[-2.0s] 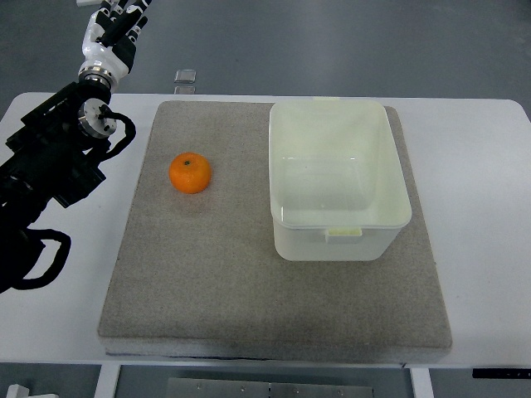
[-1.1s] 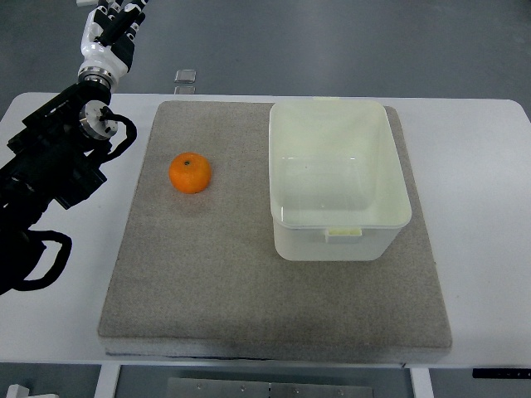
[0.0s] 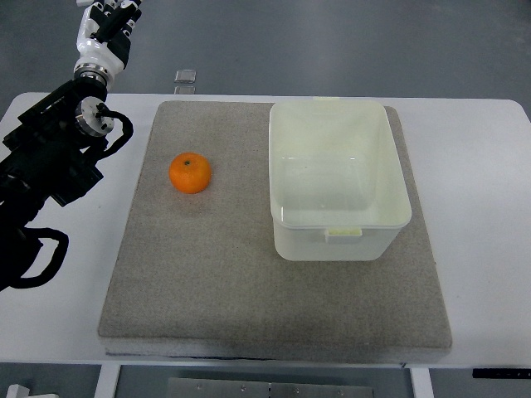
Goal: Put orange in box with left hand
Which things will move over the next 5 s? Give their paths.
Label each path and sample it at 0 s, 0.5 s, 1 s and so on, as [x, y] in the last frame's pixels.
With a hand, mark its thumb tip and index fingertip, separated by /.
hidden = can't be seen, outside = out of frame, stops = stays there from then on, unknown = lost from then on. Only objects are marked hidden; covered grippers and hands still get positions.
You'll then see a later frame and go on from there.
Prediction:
left robot hand: [137, 1]/[101, 0] [193, 1]/[154, 0] [202, 48]/[196, 29] [212, 96]/[238, 58] [214, 135]/[265, 84] [186, 147]/[243, 105] [159, 159]/[221, 125] [150, 179]/[212, 150] [152, 190]/[213, 164] [158, 196]/[218, 170] [161, 195]/[220, 169]

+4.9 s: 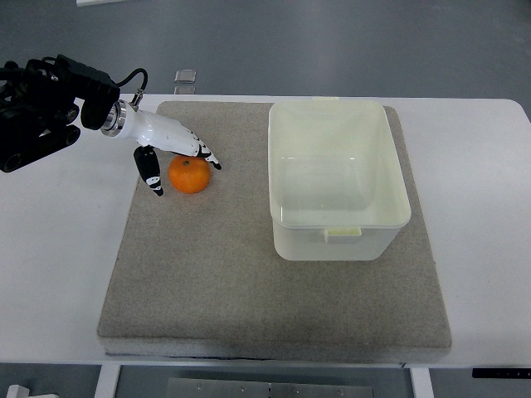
orange: [190, 172] [190, 172] [190, 172] [190, 172] [190, 172] [189, 171] [191, 166] [197, 143] [210, 119] [235, 98] [259, 82]
left robot hand: [161, 195]/[220, 169] [161, 194]/[221, 168] [163, 193]/[223, 168] [167, 194]/[225, 169] [171, 192]/[219, 171] [174, 190]/[214, 173] [176, 185]/[216, 167] [182, 164]/[222, 146] [195, 141]/[236, 122] [220, 121]/[262, 100] [243, 107]/[288, 84]

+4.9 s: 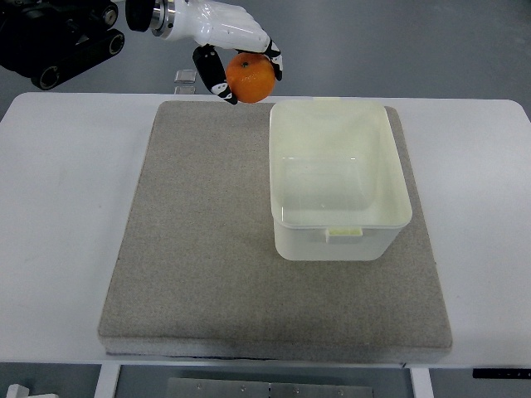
orange: [251, 78] [296, 102] [337, 118] [352, 115] [340, 148] [327, 153] stops
left robot hand: [235, 103]/[280, 79] [278, 126]/[326, 105] [318, 143]/[368, 122] [335, 139]/[387, 111] [323, 154]/[385, 128] [315, 139]/[379, 108] [242, 90]/[291, 56] [203, 97]/[241, 57] [190, 69]/[193, 36] [197, 14]/[149, 0] [170, 7]/[122, 0]

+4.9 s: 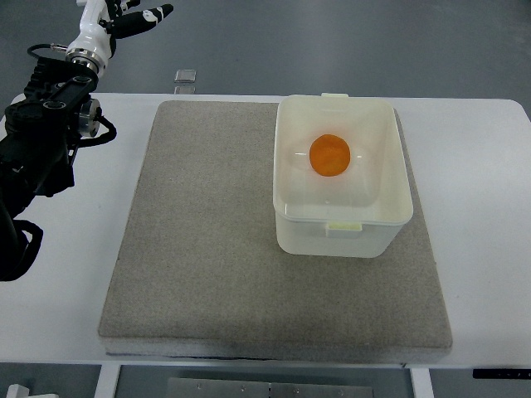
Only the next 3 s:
left robot hand: [172, 7]/[124, 0] [160, 5]/[112, 0] [148, 2]/[100, 0] [145, 0]/[98, 0] [152, 7]/[114, 0] [129, 5]/[100, 1] [129, 7]/[106, 3]

